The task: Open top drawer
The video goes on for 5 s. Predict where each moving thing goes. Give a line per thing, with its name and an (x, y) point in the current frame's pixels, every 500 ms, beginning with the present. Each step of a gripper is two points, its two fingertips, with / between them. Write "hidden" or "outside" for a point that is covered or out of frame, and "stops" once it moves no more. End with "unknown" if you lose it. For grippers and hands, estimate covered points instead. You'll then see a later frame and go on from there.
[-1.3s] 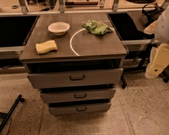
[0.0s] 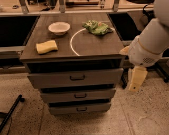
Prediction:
gray drawer with black handle: (76, 74) (76, 74) (76, 74) (76, 74) (76, 74) (76, 74) (76, 74) (76, 74) (76, 74) (76, 80) (76, 83)
robot gripper with yellow fingers: (120, 53)/(130, 93) (116, 57)/(127, 95) (112, 61)/(124, 96) (108, 64)/(121, 97) (106, 65)/(117, 96) (104, 65)/(114, 95) (103, 65)/(112, 93) (103, 65)/(111, 92) (103, 68)/(109, 89) (107, 80)/(111, 91) (109, 85)/(112, 92)

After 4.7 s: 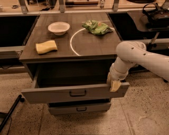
gray drawer with black handle: (76, 82) (76, 84) (76, 86) (76, 86) (76, 86) (76, 85) (76, 85) (76, 86) (76, 88) (76, 91) (76, 91)
robot gripper with yellow fingers: (108, 84)/(111, 91) (109, 86)/(112, 93) (109, 88)/(112, 96) (110, 89)/(113, 97) (109, 85)/(115, 101) (107, 79)/(118, 106) (108, 80)/(119, 108) (109, 85)/(117, 108) (110, 91)/(115, 104) (113, 97)/(116, 105) (114, 97)/(116, 104)

